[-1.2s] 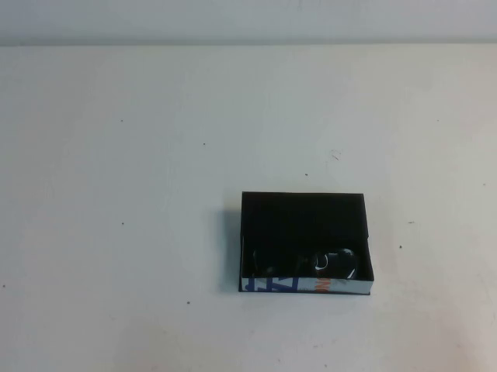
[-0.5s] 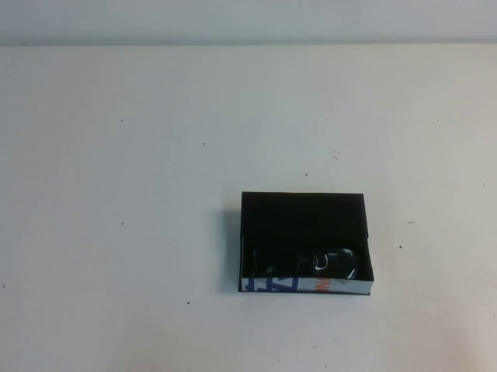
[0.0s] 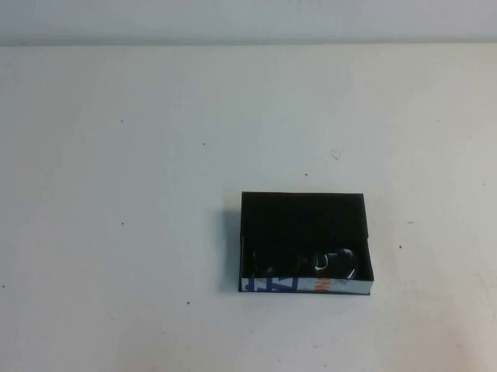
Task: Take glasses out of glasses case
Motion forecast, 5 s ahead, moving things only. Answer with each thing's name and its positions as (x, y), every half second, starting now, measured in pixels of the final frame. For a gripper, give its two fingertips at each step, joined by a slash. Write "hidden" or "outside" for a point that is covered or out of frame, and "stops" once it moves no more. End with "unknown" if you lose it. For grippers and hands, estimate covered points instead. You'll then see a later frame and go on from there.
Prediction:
black-framed glasses: (305, 263) (305, 263) (305, 263) (305, 263) (305, 263) (306, 266) (308, 272) (307, 271) (307, 269) (308, 274) (310, 240)
black glasses case with printed side: (305, 243) (305, 243) (305, 243) (305, 243) (305, 243) (306, 246) (308, 254) (307, 256) (307, 250) (308, 253) (305, 246)
black robot gripper: outside outside outside outside (443, 184)/(447, 203) (367, 175)/(380, 190) (325, 267)/(350, 273) (308, 272)/(329, 280) (312, 268)/(335, 277) (308, 277)/(332, 285) (308, 248)/(322, 255)

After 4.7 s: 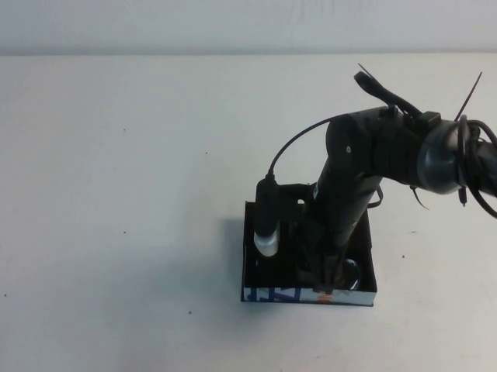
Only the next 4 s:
black-framed glasses: (308, 274) (311, 218) (444, 233) (471, 266) (464, 273) stops
black glasses case with printed side: (308, 253) (304, 240) stops
black robot gripper: (312, 282)/(327, 290) (306, 225)/(318, 232) (437, 218)/(446, 227) (455, 247)/(465, 252) outside outside outside outside outside

